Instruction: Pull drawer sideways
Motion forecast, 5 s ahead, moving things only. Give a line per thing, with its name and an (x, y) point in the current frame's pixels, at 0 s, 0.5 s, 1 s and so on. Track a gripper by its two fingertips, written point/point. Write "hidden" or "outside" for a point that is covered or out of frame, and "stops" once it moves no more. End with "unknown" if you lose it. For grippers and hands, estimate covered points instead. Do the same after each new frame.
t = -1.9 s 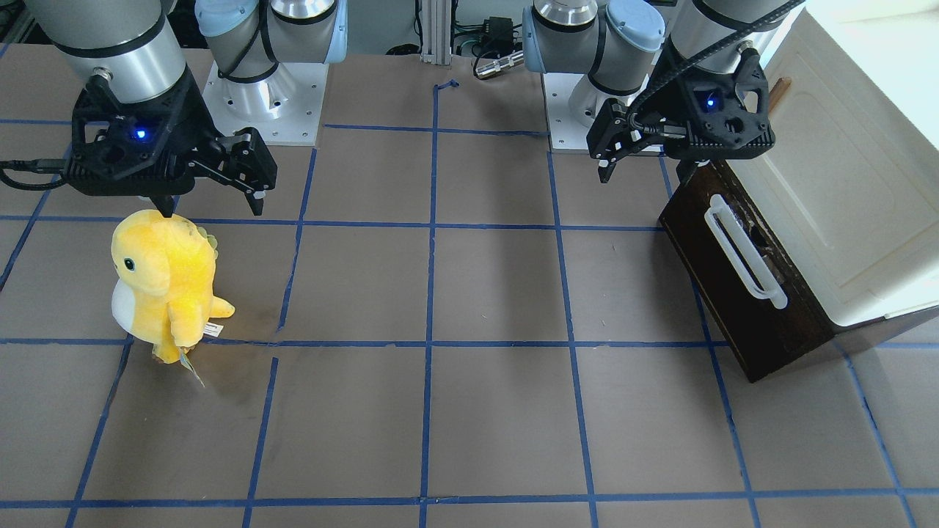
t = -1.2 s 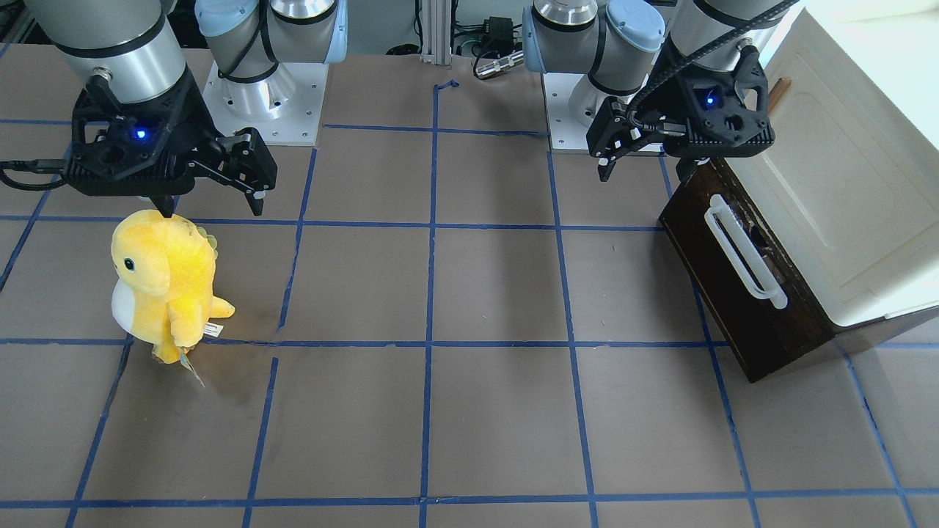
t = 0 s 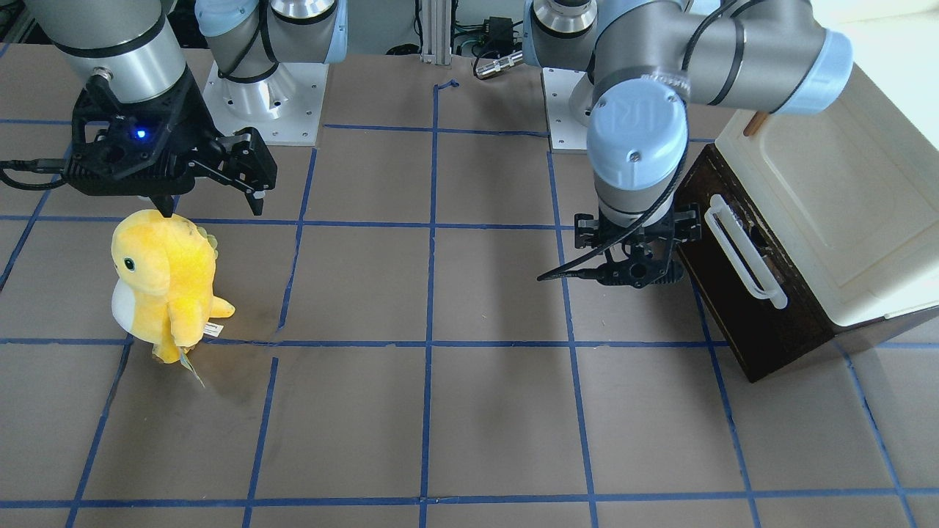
robot's left gripper: (669, 242)/(604, 247) (695, 248)/(638, 253) (713, 253)/(667, 262) (718, 261)/(676, 271) (729, 262)/(687, 278) (750, 253)/(708, 270) (752, 251)/(716, 264) (750, 255)/(727, 264) (751, 259)/(729, 266) (751, 260)/(737, 264) (750, 259)/(740, 262)

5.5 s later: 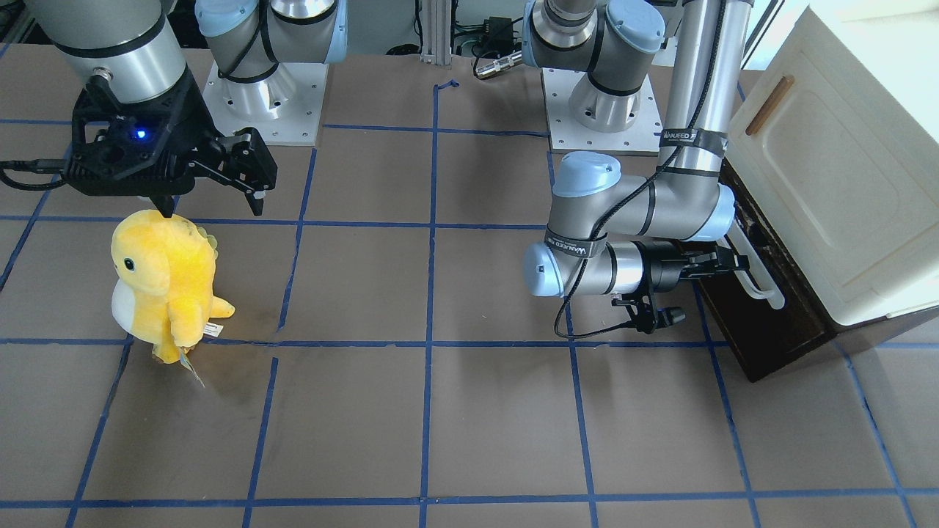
dark brown drawer with white handle: (801, 249) (795, 251) (789, 253) (783, 254) (776, 255) (769, 256) (760, 258) (755, 259) (751, 259) stops
robot's left gripper: (747, 260)/(737, 264) (740, 262)/(730, 265) (734, 263)/(724, 266) (728, 264)/(718, 268) (721, 266)/(712, 270) (714, 267)/(704, 271) (704, 268)/(695, 272) (699, 270)/(690, 273) (696, 271)/(687, 274) stops

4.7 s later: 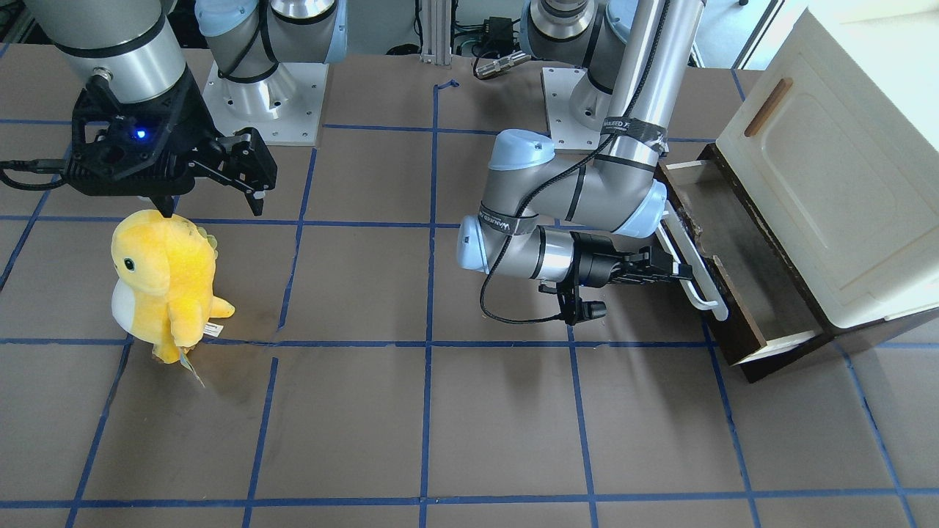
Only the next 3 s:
robot's left gripper: (692, 271)/(683, 275) (695, 267)/(675, 274) (686, 253)/(664, 262) (684, 226)/(652, 233) (665, 178)/(627, 184) (636, 169)/(593, 171) (651, 171)/(584, 173)

